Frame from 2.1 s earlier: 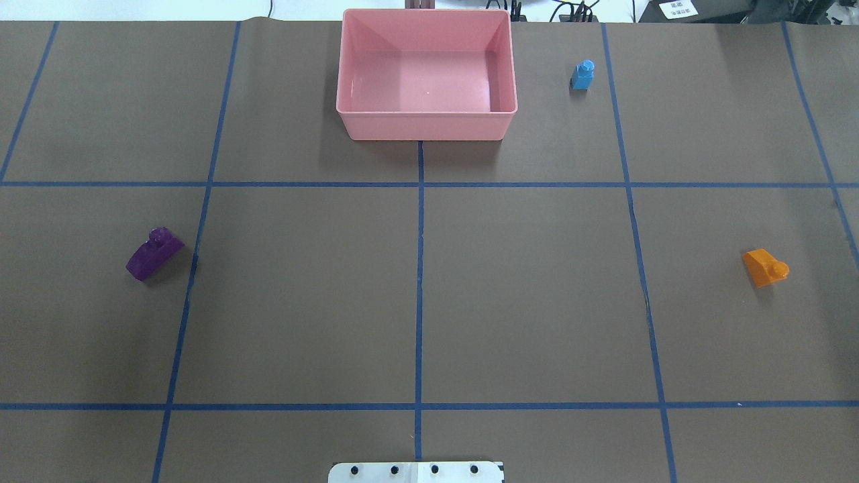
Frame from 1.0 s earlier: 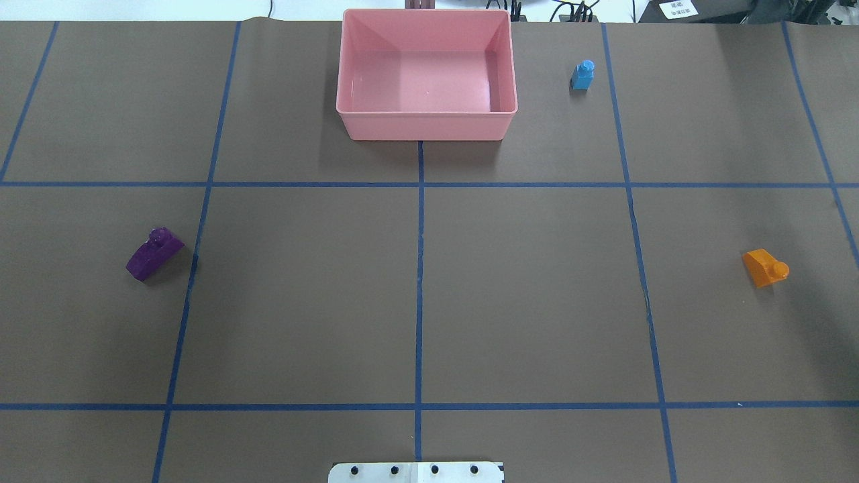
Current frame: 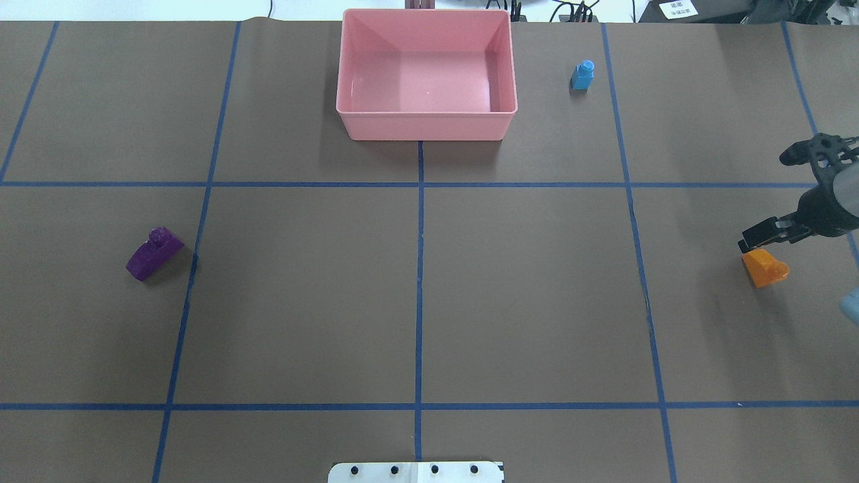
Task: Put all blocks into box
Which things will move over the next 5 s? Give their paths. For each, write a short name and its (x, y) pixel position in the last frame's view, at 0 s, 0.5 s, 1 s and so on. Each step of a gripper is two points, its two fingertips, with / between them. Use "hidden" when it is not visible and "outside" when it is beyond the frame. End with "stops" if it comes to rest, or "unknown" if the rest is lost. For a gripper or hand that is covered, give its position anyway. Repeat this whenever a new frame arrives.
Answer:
orange block: (765, 267) (765, 267) (765, 267) (766, 261) (775, 228) (730, 159) (643, 88) (551, 52) (491, 24) (467, 12) (450, 32)
robot's left gripper: outside outside outside outside outside outside (55, 188)/(105, 199) (104, 203)/(152, 219) (124, 214)/(168, 231) (134, 227)/(177, 245) (143, 238)/(185, 257)
robot's right gripper: (741, 244)/(785, 236) (741, 266)/(784, 258) (742, 273)/(777, 266) (745, 281)/(761, 277) (755, 247)/(770, 245) (741, 159)/(758, 160) (620, 92)/(640, 97) (505, 51)/(526, 57) (471, 25)/(490, 30) (446, 12)/(465, 16) (432, 9)/(451, 12)

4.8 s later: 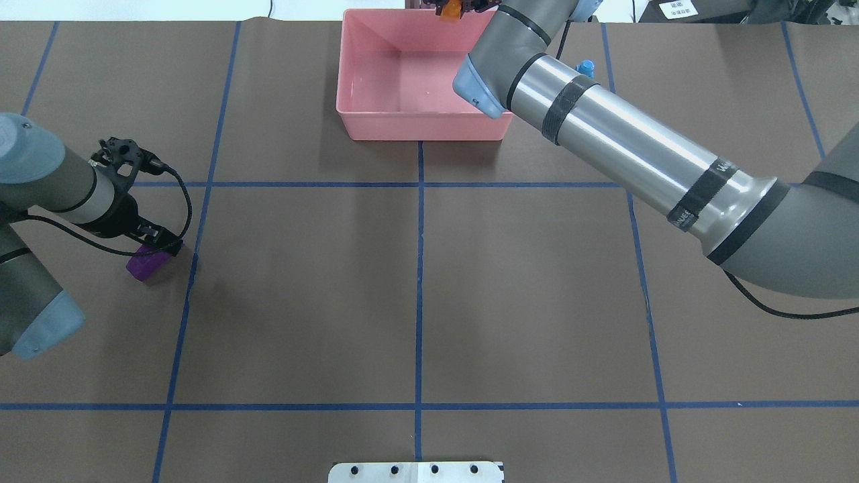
orange block: (451, 8) (450, 69) (451, 78) stops
purple block: (154, 254) (153, 256) (154, 259) (165, 263) (207, 171) (263, 81) (331, 33) (366, 34) (371, 56) (379, 80) (381, 89)
small blue block: (582, 75) (582, 75) (582, 75) (582, 75) (582, 75) (582, 75) (582, 75) (582, 75) (582, 75) (582, 75) (573, 58)
robot's left gripper: (137, 233)/(180, 252) (148, 240)/(190, 259) (153, 243)/(186, 257) (166, 243)/(183, 247) (188, 173)/(209, 175) (273, 44)/(294, 42) (340, 2)/outside (359, 21)/(377, 19) (361, 41)/(379, 40) (366, 50)/(385, 48) (361, 55)/(407, 52)
robot's right gripper: (436, 10)/(454, 13) (419, 1)/(453, 8) outside outside outside (577, 5)/outside (573, 44)/(618, 34) (572, 71)/(615, 61) (565, 80)/(608, 70) (566, 81)/(606, 70) (581, 71)/(598, 67)

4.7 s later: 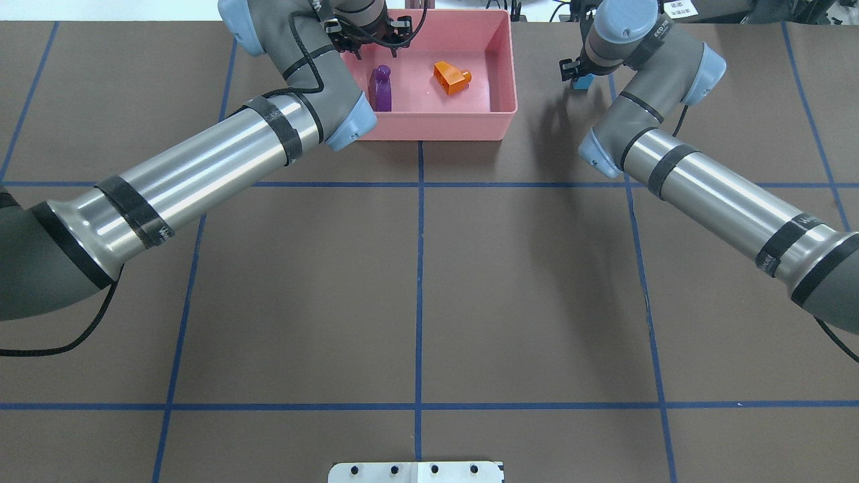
small blue block: (582, 75) (568, 49) (554, 23) (511, 15) (468, 30) (443, 75) (432, 92) stops
robot's left gripper: (363, 54)/(393, 52) (364, 52)/(411, 49) (346, 56)/(396, 52) (230, 100)/(284, 105) (85, 183)/(143, 199) outside/(44, 278) outside outside/(55, 434) outside outside outside
robot's right gripper: (570, 78)/(606, 69) (579, 64)/(595, 60) (558, 29)/(576, 27) (498, 7)/(518, 7) (450, 28)/(468, 28) (432, 32)/(461, 32) (414, 20)/(466, 21) (425, 27)/(479, 29) (452, 43)/(509, 45) (494, 72)/(556, 73) (587, 137)/(652, 126)

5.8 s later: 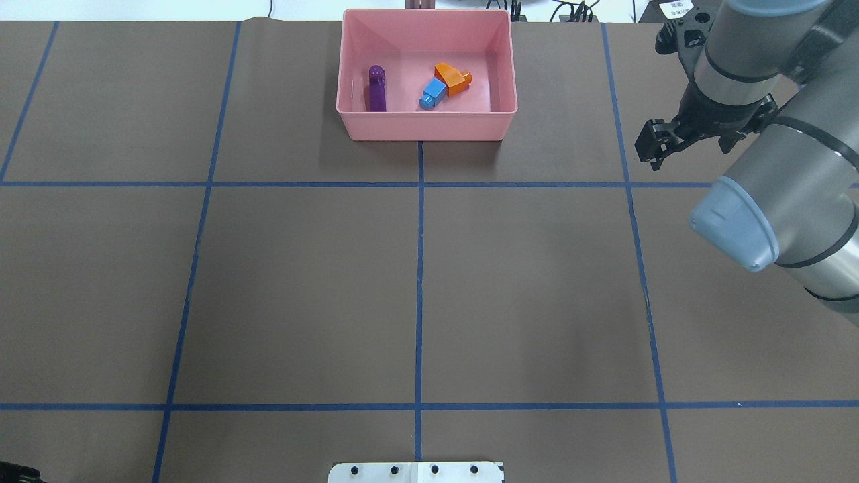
long blue block: hidden hidden hidden hidden (166, 266) (205, 137) (255, 42) (272, 20) hidden hidden hidden
robot's left gripper: outside outside outside (115, 401)/(132, 399) (158, 266)/(173, 260) (198, 130)/(213, 121) (249, 28)/(264, 15) outside outside outside outside
robot's right gripper: (664, 166)/(728, 149) (743, 172)/(804, 150) (808, 193)/outside outside outside outside outside outside outside outside outside

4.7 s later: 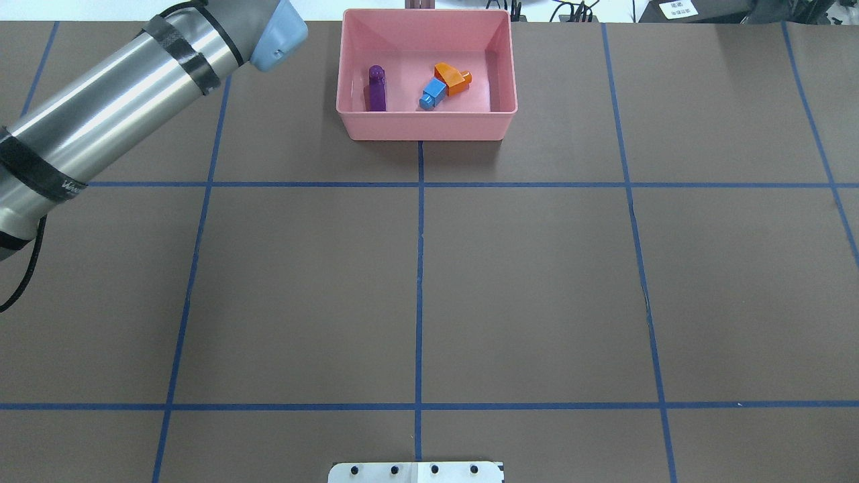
small blue block: (432, 93) (432, 93) (432, 93) (432, 93) (429, 101) (424, 114) stops
long blue block: hidden hidden hidden (418, 0) (442, 41) (468, 106) stops
green block: hidden hidden hidden hidden hidden hidden hidden (790, 118) (653, 94) (516, 71) (459, 86)
robot's left gripper: outside outside outside outside (401, 2)/outside (391, 22)/outside (309, 54)/(346, 16) (159, 109)/(197, 81) (54, 159)/(97, 139) (30, 177)/(75, 160) (26, 180)/(72, 163)
robot's right gripper: outside outside outside outside outside outside outside (740, 69)/(760, 70) (540, 10)/(559, 14) (466, 39)/(484, 40) (452, 58)/(473, 58)

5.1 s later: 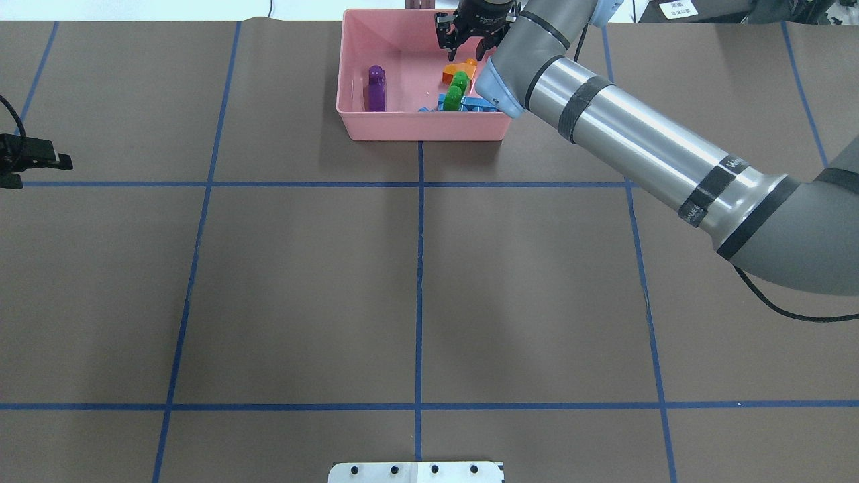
green block: (456, 91) (448, 110) stops
robot's left gripper: (26, 181)/(72, 164) (15, 179)/(62, 164) outside outside outside outside outside outside outside stops
robot's right gripper: (450, 56)/(474, 56) (456, 13)/(506, 14) (582, 24)/(634, 16) (708, 93)/(760, 88) (822, 127)/outside outside outside outside outside outside outside

